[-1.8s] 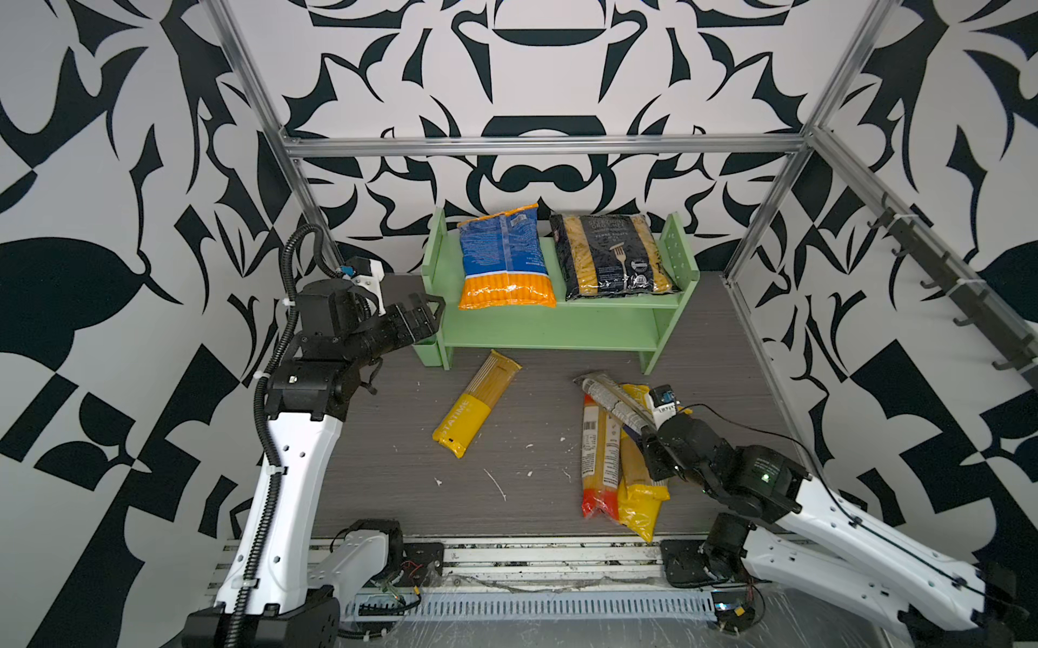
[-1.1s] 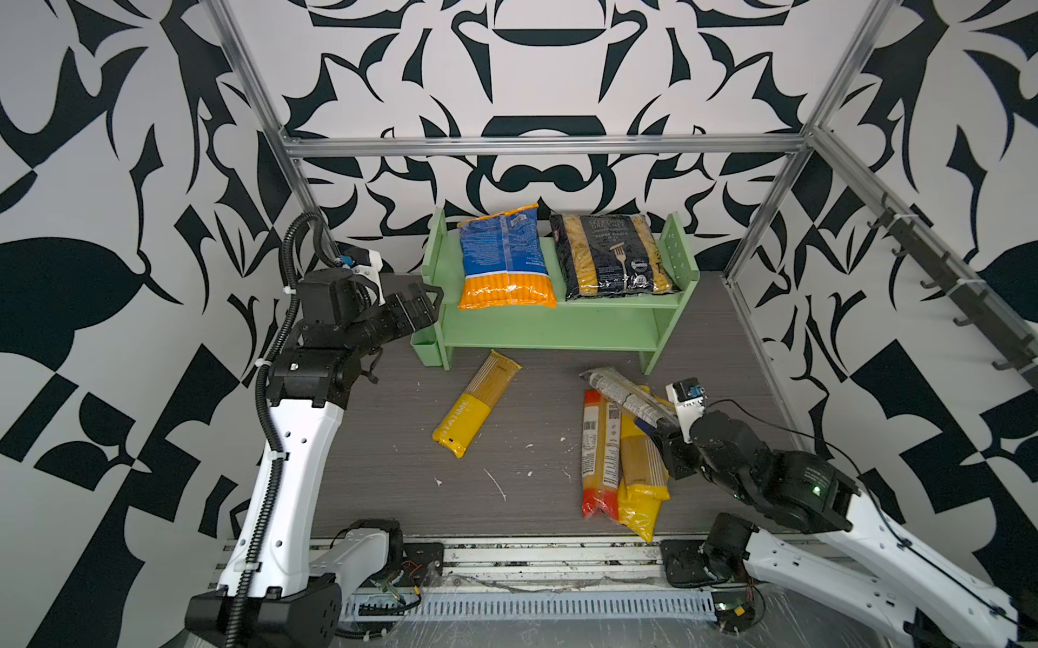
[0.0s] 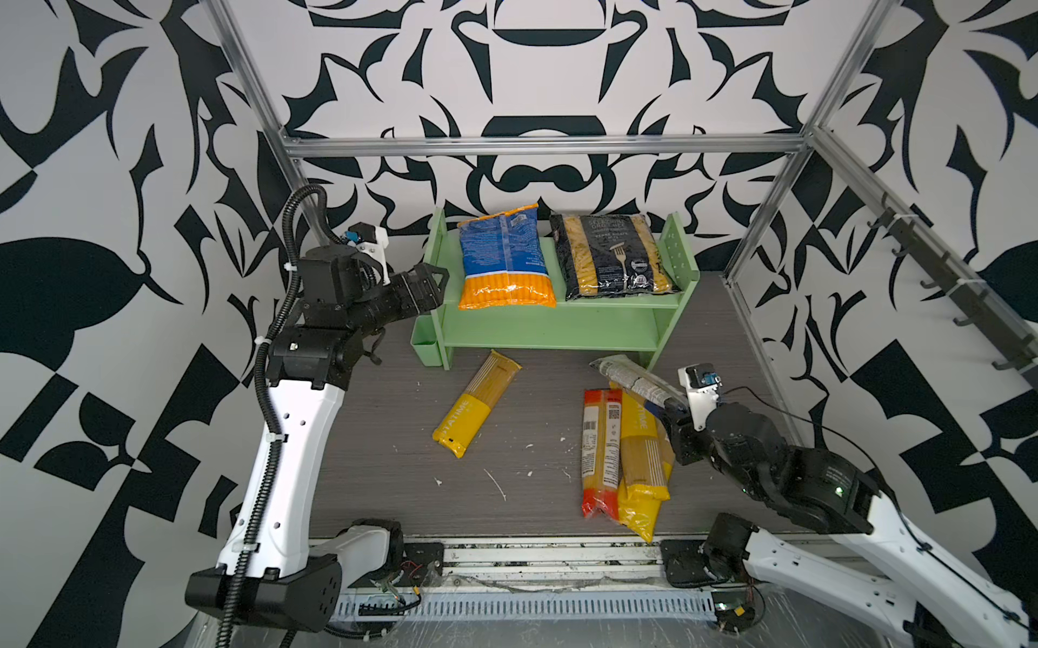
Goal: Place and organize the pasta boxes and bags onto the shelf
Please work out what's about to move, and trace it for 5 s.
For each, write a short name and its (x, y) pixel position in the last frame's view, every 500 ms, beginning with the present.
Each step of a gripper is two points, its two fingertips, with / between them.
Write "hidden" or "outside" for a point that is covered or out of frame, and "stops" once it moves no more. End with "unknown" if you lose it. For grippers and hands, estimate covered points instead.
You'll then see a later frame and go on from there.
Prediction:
dark blue and clear spaghetti bag: (646, 387) (646, 376) (641, 360) (634, 354) (633, 343) (627, 341) (625, 333) (623, 324) stops
robot's left gripper: (405, 285)/(446, 274) (406, 279)/(448, 269) (405, 266)/(447, 257) (409, 265)/(451, 258) (410, 280)/(451, 273) (398, 294)/(442, 289) (389, 303)/(436, 300) (384, 307)/(432, 304) (382, 311)/(431, 308) (379, 323)/(428, 321) (377, 334)/(427, 332)
robot's right gripper: (659, 411)/(677, 405) (659, 395)/(677, 390) (649, 377)/(668, 372) (638, 371)/(657, 368) (639, 361)/(657, 362) (624, 368)/(641, 369) (617, 364)/(633, 366) (616, 348)/(631, 351) (615, 349)/(634, 352) (614, 383)/(654, 388) (618, 392)/(660, 396)

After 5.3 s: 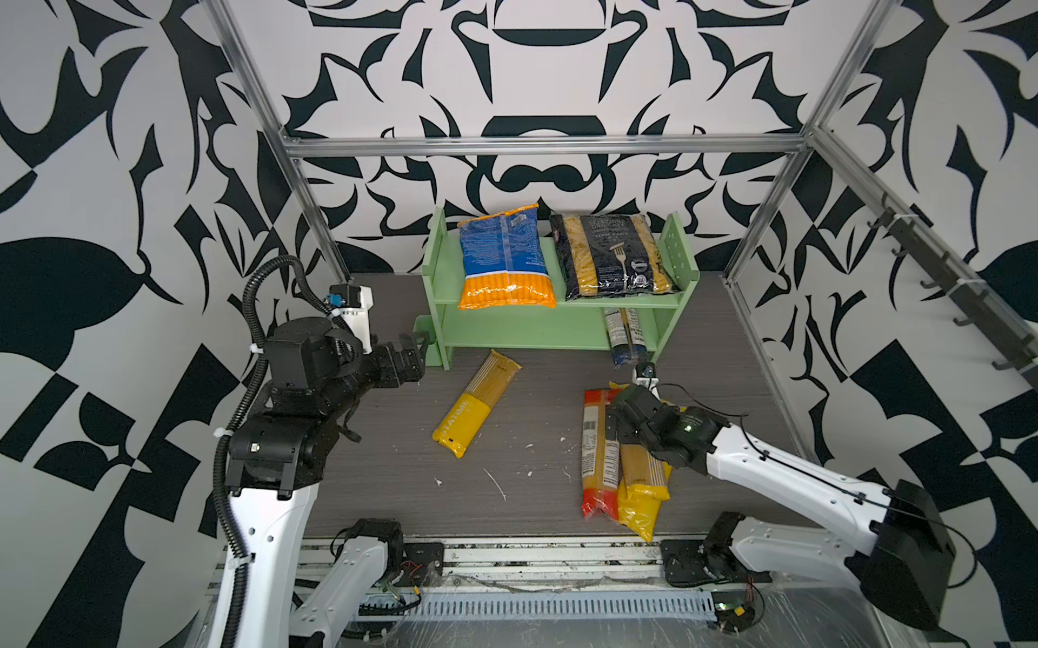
red spaghetti bag: (602, 452) (602, 452) (602, 452) (602, 452) (600, 451) (600, 450) (596, 450) (598, 449) (595, 447) (583, 434) (577, 411)
robot's left gripper: (378, 337)/(427, 335) (388, 338)/(434, 333) (401, 352)/(444, 344) (402, 349)/(446, 342) (398, 359)/(442, 352) (431, 423)/(466, 415) (446, 436)/(475, 424) (453, 419)/(482, 407) (455, 398)/(486, 388) (452, 381)/(485, 373) (451, 373)/(484, 366)
robot's right gripper: (612, 415)/(655, 416) (596, 465)/(640, 463) (575, 489)/(621, 482) (577, 494)/(619, 489) (581, 488)/(617, 484) (584, 489)/(614, 485) (583, 487)/(597, 486) (601, 490)/(606, 490) (605, 486)/(610, 485) (594, 475)/(599, 473) (594, 458)/(599, 456)

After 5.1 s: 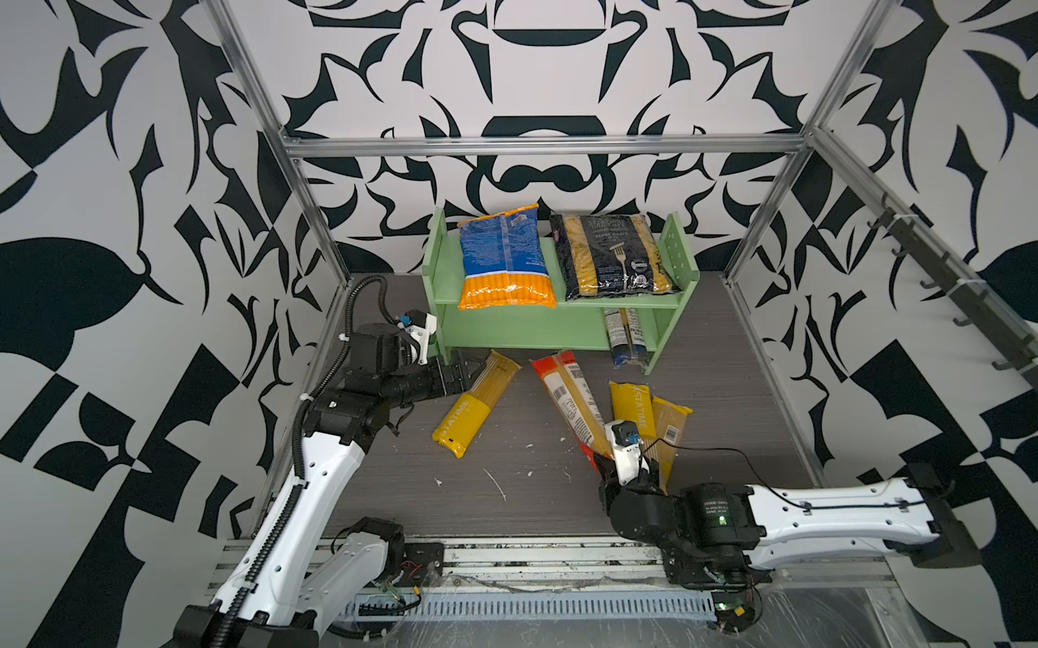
red spaghetti bag: (576, 407) (583, 385) (584, 357) (577, 335) stops
robot's left gripper: (451, 371)/(485, 364) (453, 358)/(486, 352) (454, 351)/(488, 348) (451, 345)/(486, 346) (441, 341)/(477, 341) (439, 341)/(475, 341) (436, 350)/(472, 349) (436, 391)/(470, 381) (456, 413)/(493, 403) (449, 436)/(487, 423) (474, 433)/(513, 424)
robot's right gripper: (596, 454)/(600, 452) (602, 424)/(606, 423) (596, 394)/(601, 393) (577, 359)/(581, 359) (574, 343)/(578, 343) (571, 365)/(598, 364) (574, 373)/(616, 370) (606, 417)/(649, 412) (608, 435)/(651, 426) (615, 437)/(657, 427) (624, 444)/(665, 434)

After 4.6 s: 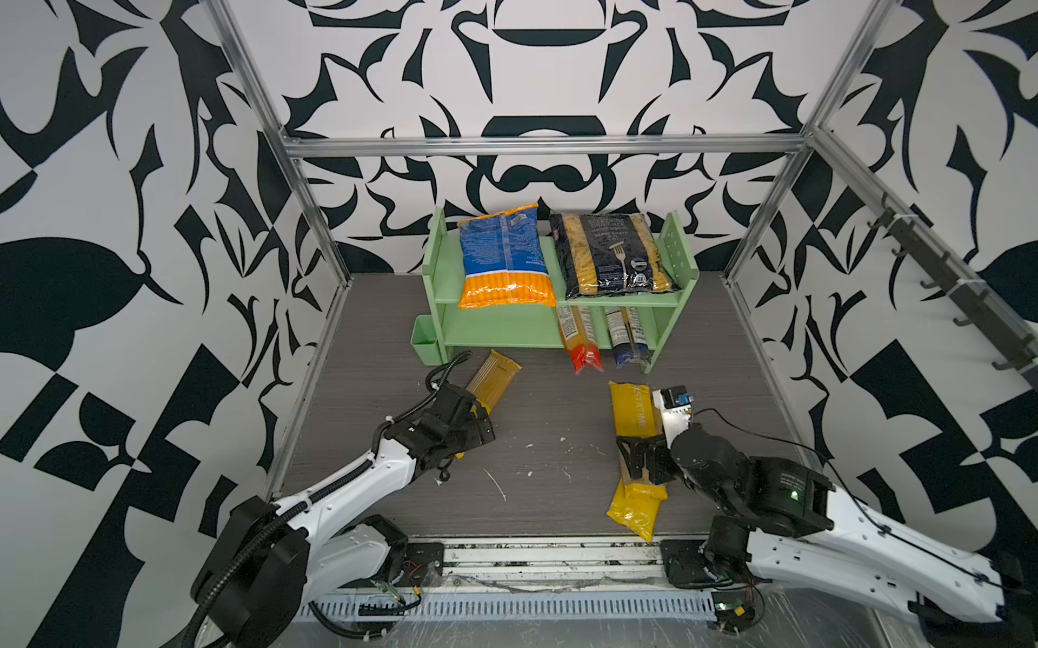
robot's left gripper: (451, 437)/(489, 424) (483, 433)/(521, 425) (490, 423)/(529, 417) (435, 420)/(474, 404) (431, 429)/(468, 412) (441, 439)/(476, 420) (457, 440)/(495, 427) (450, 441)/(490, 434) (456, 440)/(495, 437) (467, 434)/(506, 434) (476, 435)/(516, 435)
robot's right gripper: (618, 439)/(660, 429) (624, 446)/(666, 435) (621, 447)/(663, 436) (604, 442)/(645, 430) (593, 436)/(634, 425) (592, 438)/(632, 427) (591, 438)/(631, 427) (603, 439)/(644, 428) (623, 446)/(665, 437) (629, 448)/(672, 440) (630, 448)/(674, 441)

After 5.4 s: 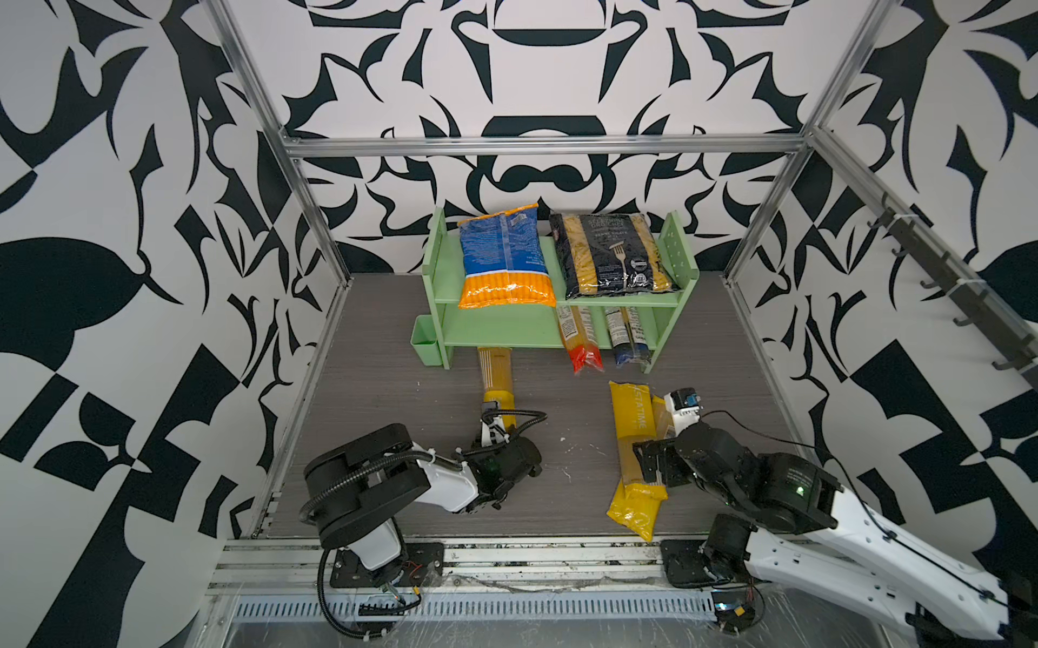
yellow spaghetti bag: (500, 400) (508, 405) (490, 417) (481, 424) (481, 422) (487, 412) (492, 408) (497, 396) (498, 370) (472, 342) (475, 330)
robot's left gripper: (493, 435)/(511, 433) (501, 439)/(516, 438) (481, 451)/(497, 450) (468, 455)/(484, 456) (463, 454)/(480, 456) (465, 446)/(482, 449) (471, 441)/(487, 444) (474, 430)/(490, 435) (472, 409)/(490, 415) (456, 375)/(474, 376) (460, 362)/(475, 361)
robot's right gripper: (633, 447)/(678, 439) (629, 445)/(673, 436) (614, 439)/(656, 430) (601, 436)/(643, 425) (597, 430)/(638, 419) (594, 422)/(635, 412) (591, 421)/(632, 410) (592, 419)/(633, 409) (597, 411)/(639, 401) (606, 400)/(649, 392) (602, 383)/(643, 378)

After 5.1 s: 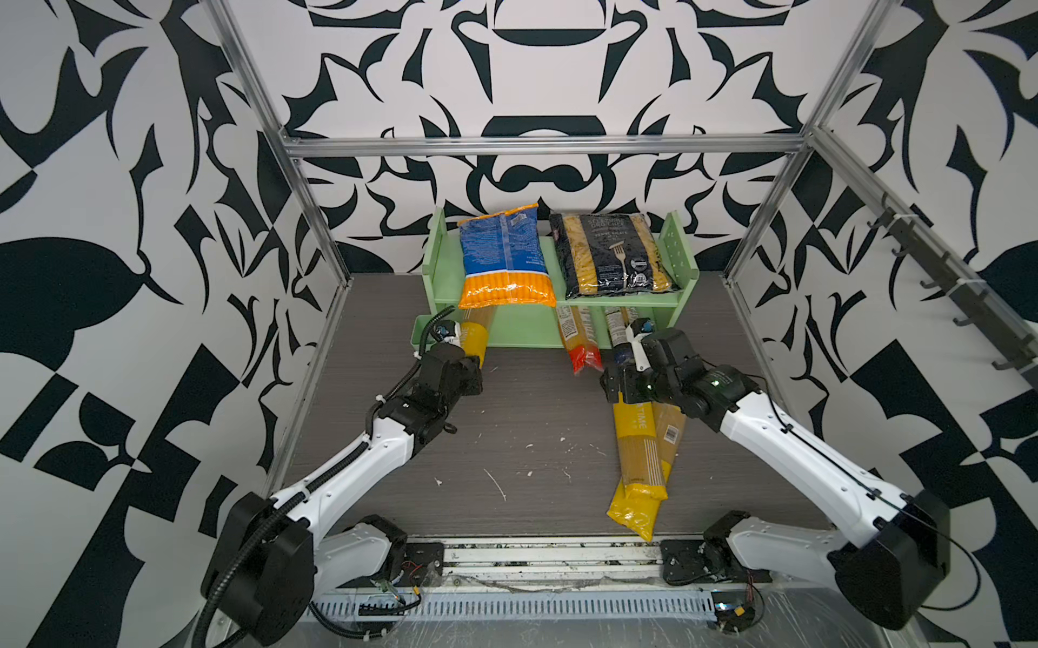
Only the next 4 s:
robot's left gripper: (461, 358)/(476, 358) (466, 347)/(481, 346) (458, 338)/(490, 333) (452, 331)/(491, 326) (455, 358)/(496, 357) (444, 379)/(486, 380) (438, 393)/(479, 393) stops
robot's right gripper: (602, 380)/(643, 376) (608, 376)/(649, 373) (617, 379)/(658, 378) (626, 392)/(669, 393) (612, 433)/(656, 433) (604, 458)/(649, 459) (616, 473)/(662, 478) (623, 481)/(669, 488) (621, 483)/(664, 489)

